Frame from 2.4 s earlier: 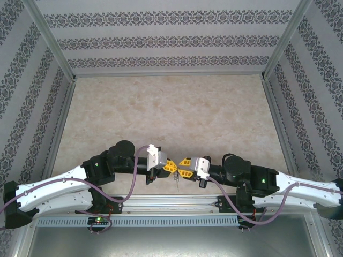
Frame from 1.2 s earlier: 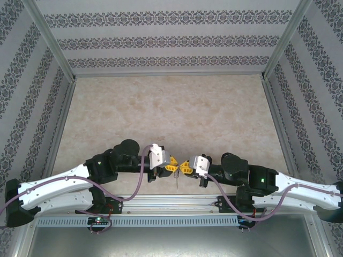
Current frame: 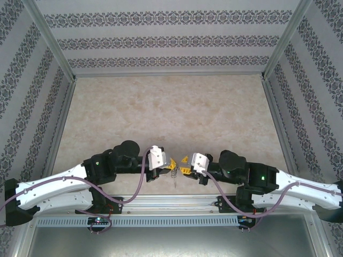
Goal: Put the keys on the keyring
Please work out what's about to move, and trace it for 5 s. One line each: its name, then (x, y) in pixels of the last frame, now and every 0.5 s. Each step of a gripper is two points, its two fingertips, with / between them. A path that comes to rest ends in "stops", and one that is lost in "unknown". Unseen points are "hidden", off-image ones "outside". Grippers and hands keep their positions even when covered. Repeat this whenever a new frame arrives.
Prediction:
robot's right gripper: (180, 168)/(181, 162) (179, 170)/(180, 165) (177, 171)/(178, 167) (180, 170)/(180, 170) (181, 167)/(181, 167) (180, 166)/(180, 166) (180, 167)/(180, 167) (181, 166)/(181, 166) (180, 167)/(180, 164) (179, 167)/(179, 166) (180, 168)/(182, 163)

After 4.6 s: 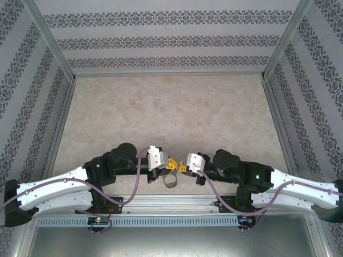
metal keyring plate with rings: (170, 177) (175, 176) (177, 178) (175, 178) (178, 175) (179, 177) (178, 177) (178, 178) (177, 179) (174, 181) (171, 183)

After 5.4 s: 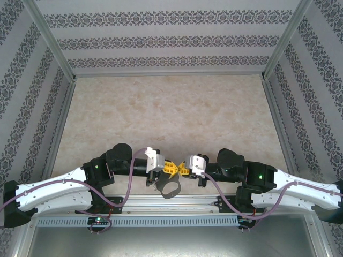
metal keyring plate with rings: (168, 185) (175, 179) (181, 179) (178, 180) (177, 179) (175, 178) (175, 179) (176, 178) (178, 177) (173, 179) (169, 180)
robot's left gripper: (178, 171)/(178, 171) (177, 169)/(177, 169) (177, 169)/(177, 169) (177, 169)/(177, 169) (176, 164)/(177, 170) (176, 163)/(177, 169) (177, 167)/(177, 167) (178, 165)/(178, 167) (177, 167)/(177, 167) stops
robot's right gripper: (178, 170)/(178, 169) (182, 172)/(184, 164) (180, 173)/(181, 165) (178, 172)/(179, 167) (179, 168)/(179, 168) (180, 167)/(180, 167) (179, 168)/(179, 168) (180, 168)/(180, 167) (178, 168)/(179, 166) (179, 168)/(180, 166) (180, 169)/(180, 169)

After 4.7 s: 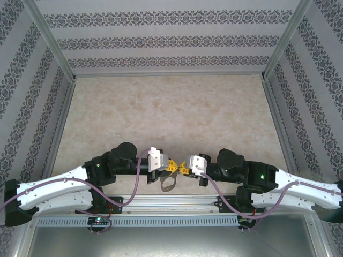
metal keyring plate with rings: (169, 180) (169, 179) (171, 180) (174, 181) (174, 180) (174, 178) (176, 179) (177, 179) (176, 180) (175, 181) (174, 182)

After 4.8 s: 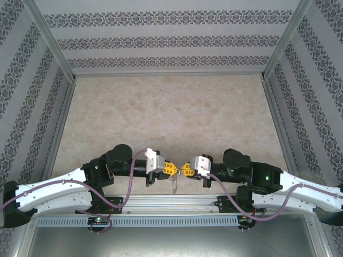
robot's left gripper: (177, 171)/(177, 171) (177, 171)/(177, 171) (177, 172)/(177, 172) (175, 171)/(175, 171) (175, 171)/(175, 171) (176, 171)/(176, 171) (174, 164)/(174, 168) (175, 165)/(175, 170) (176, 168)/(177, 172) (176, 170)/(176, 171) (174, 171)/(174, 171)

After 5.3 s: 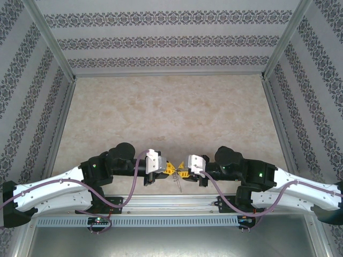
metal keyring plate with rings: (177, 181) (177, 181) (177, 182) (175, 182) (174, 182) (174, 182) (176, 179) (174, 174) (172, 165) (170, 155) (168, 145)
small key: (178, 171) (180, 171) (181, 171) (181, 171) (181, 171) (181, 170) (180, 168) (180, 164) (178, 157) (175, 148) (172, 138)
robot's left gripper: (175, 171)/(175, 171) (176, 172)/(176, 172) (177, 171)/(177, 171) (176, 170)/(176, 170) (176, 170)/(176, 170) (176, 170)/(176, 170) (175, 169)/(175, 169) (174, 163)/(174, 163) (171, 158)/(173, 164) (161, 149)/(168, 162) (147, 143)/(158, 153)
robot's right gripper: (179, 173)/(179, 169) (178, 173)/(178, 170) (179, 174)/(179, 170) (182, 176)/(182, 167) (178, 178)/(179, 167) (178, 174)/(178, 168) (181, 169)/(181, 169) (179, 167)/(179, 167) (183, 159)/(183, 158) (183, 149)/(183, 149) (176, 137)/(176, 137)

